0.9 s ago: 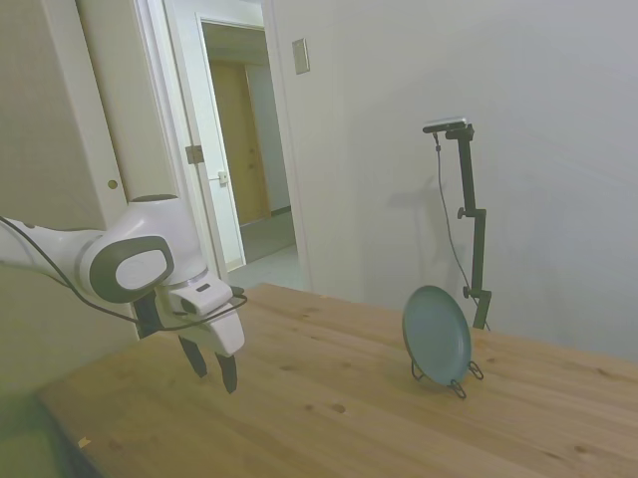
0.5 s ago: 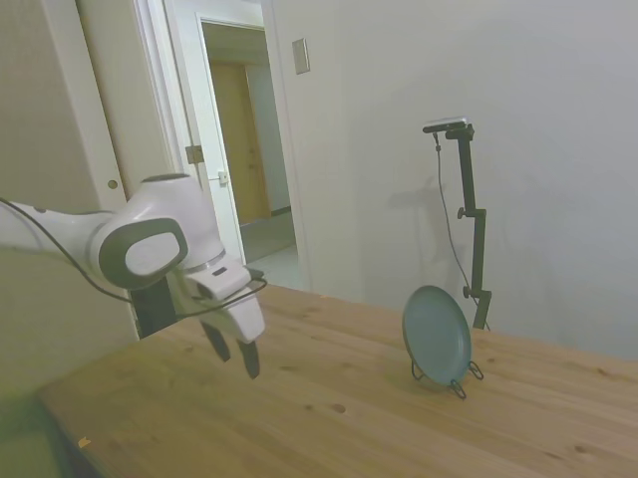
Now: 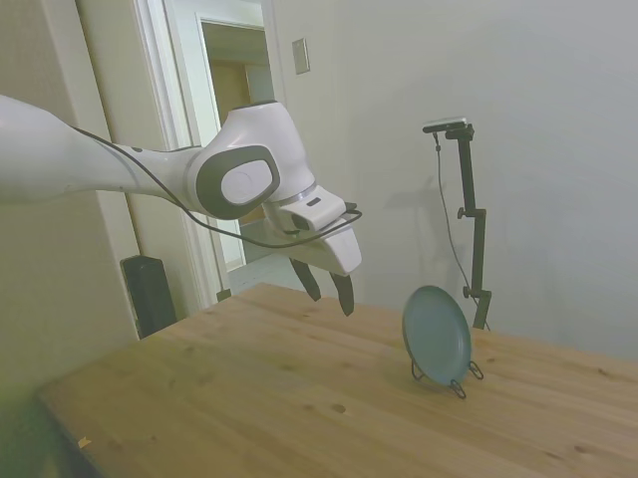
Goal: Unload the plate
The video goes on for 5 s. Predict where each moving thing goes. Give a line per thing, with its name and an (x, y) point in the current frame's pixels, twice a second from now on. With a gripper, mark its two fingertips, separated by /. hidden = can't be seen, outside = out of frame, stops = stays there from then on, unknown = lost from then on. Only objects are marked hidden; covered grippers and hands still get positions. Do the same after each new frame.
teal plate: (437, 336) (437, 336) (437, 336) (437, 336) (437, 336) (437, 336) (438, 337) (443, 342) (447, 343) (446, 323) (425, 260)
black wire plate stand: (442, 357) (442, 357) (442, 357) (442, 357) (442, 357) (442, 357) (443, 359) (447, 365) stops
robot gripper: (316, 300)/(348, 316) (358, 279)/(386, 299) (386, 285)/(421, 309) (392, 295)/(431, 318) (381, 304)/(421, 326) (385, 307)/(424, 328) (394, 315)/(416, 326) (399, 317)/(410, 323) (404, 317)/(407, 319) (403, 298)/(406, 300) (380, 240)/(383, 242)

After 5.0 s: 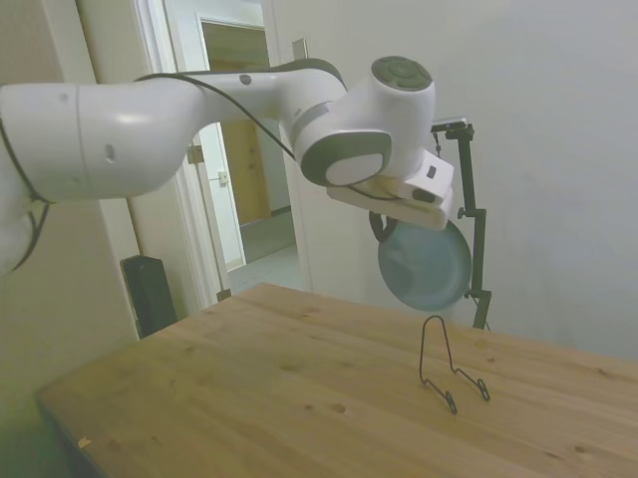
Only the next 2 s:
teal plate: (425, 260) (370, 300) (342, 339) (353, 374) (361, 402)
robot gripper: (380, 240)/(383, 242) (327, 276)/(330, 278) (299, 313)/(303, 315) (308, 352)/(312, 354) (316, 383)/(319, 385)

